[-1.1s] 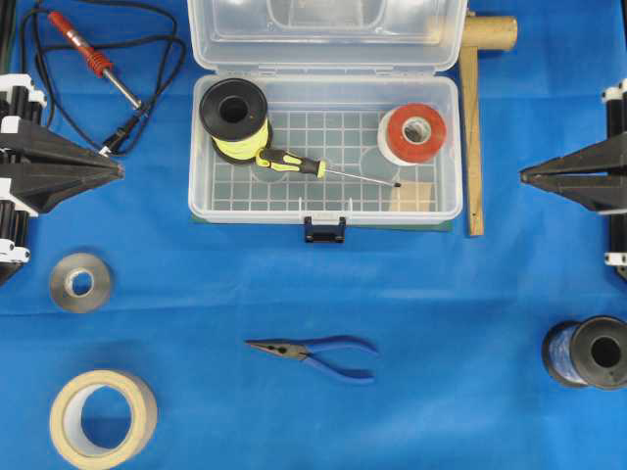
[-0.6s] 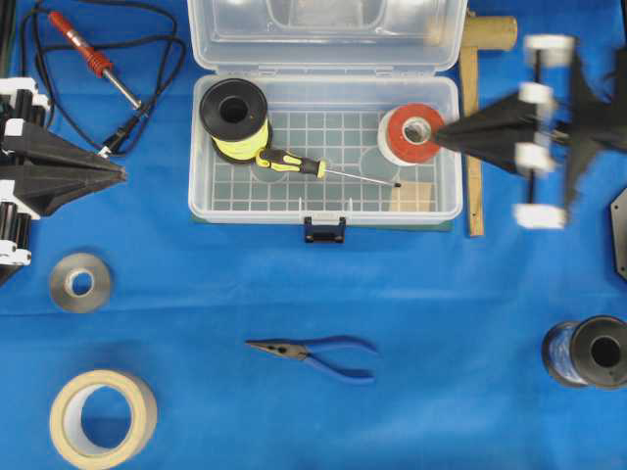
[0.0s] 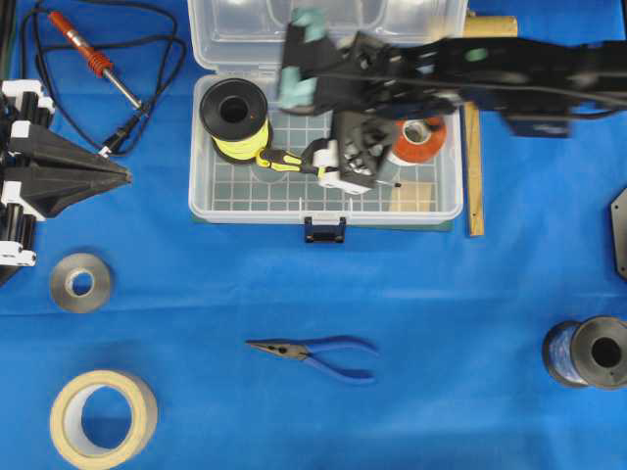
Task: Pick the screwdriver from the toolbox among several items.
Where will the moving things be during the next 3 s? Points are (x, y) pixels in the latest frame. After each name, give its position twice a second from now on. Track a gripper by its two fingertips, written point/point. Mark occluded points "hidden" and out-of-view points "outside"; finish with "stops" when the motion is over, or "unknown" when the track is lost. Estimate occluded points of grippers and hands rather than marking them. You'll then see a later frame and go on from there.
black and yellow screwdriver: (324, 168) (324, 168) (327, 157) (340, 176) (344, 246) (324, 311) (322, 311)
right gripper: (312, 144)/(304, 166) (291, 148)/(285, 171) (294, 141)/(289, 159) (312, 157)/(306, 175) (314, 231)/(309, 249) (289, 299)/(286, 317) (296, 290)/(293, 314)

